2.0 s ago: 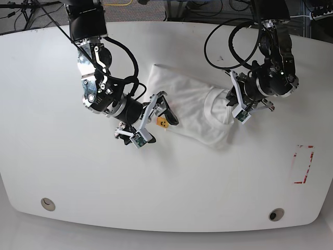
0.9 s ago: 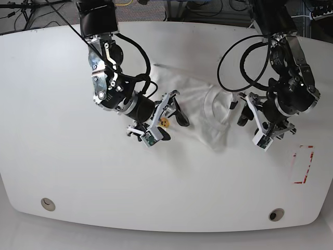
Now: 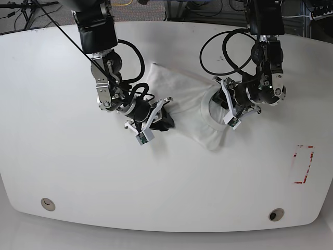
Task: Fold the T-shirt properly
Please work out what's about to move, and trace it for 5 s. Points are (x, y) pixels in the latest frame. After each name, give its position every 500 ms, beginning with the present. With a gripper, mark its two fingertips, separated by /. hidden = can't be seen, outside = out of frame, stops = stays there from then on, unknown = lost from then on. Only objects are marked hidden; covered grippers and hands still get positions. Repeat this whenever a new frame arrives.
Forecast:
white folded T-shirt: (187, 105) (184, 106) (181, 106) (180, 106) (183, 105) (193, 102) (202, 104) (207, 105) (208, 105) (216, 108) (238, 112)
robot's left gripper: (221, 106)/(214, 102) (206, 123)/(200, 117) (208, 152)/(201, 145) (209, 114)/(202, 107) (221, 98)/(214, 92) (234, 102)/(227, 96) (229, 114)/(222, 108) (226, 126)/(218, 122) (209, 125)/(200, 122) (214, 113)/(206, 111) (232, 115)/(224, 113)
robot's right gripper: (173, 128)/(168, 130) (162, 123)/(158, 125) (153, 134)/(148, 137) (138, 117)/(133, 120) (138, 105)/(134, 107) (156, 95)/(151, 96) (180, 85)/(176, 87) (150, 103)/(145, 105) (136, 108)/(131, 110) stops

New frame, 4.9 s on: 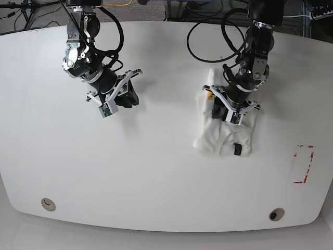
white folded T-shirt: (229, 114) (275, 104) (309, 95) (322, 91) (326, 89) stops
robot's left gripper: (227, 116)/(219, 114) (273, 108)/(265, 105) (310, 98)/(303, 95) (319, 97)/(312, 94) (326, 98)/(320, 95) (331, 128)/(324, 123) (306, 130)/(298, 127) (277, 95)/(268, 94) (248, 45)/(239, 43) (247, 1)/outside outside
robot's right gripper: (136, 106)/(131, 108) (136, 107)/(131, 109) (137, 108)/(132, 110) (139, 101)/(134, 103) (139, 95)/(134, 98) (138, 101)/(133, 104) (127, 116)/(121, 119) (111, 89)/(106, 91) (105, 48)/(100, 49) (113, 9)/(111, 9) outside

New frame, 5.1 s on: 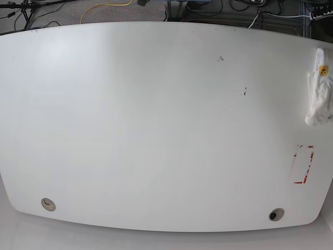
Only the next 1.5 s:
robot's left gripper: outside outside outside (240, 2)/(233, 2)

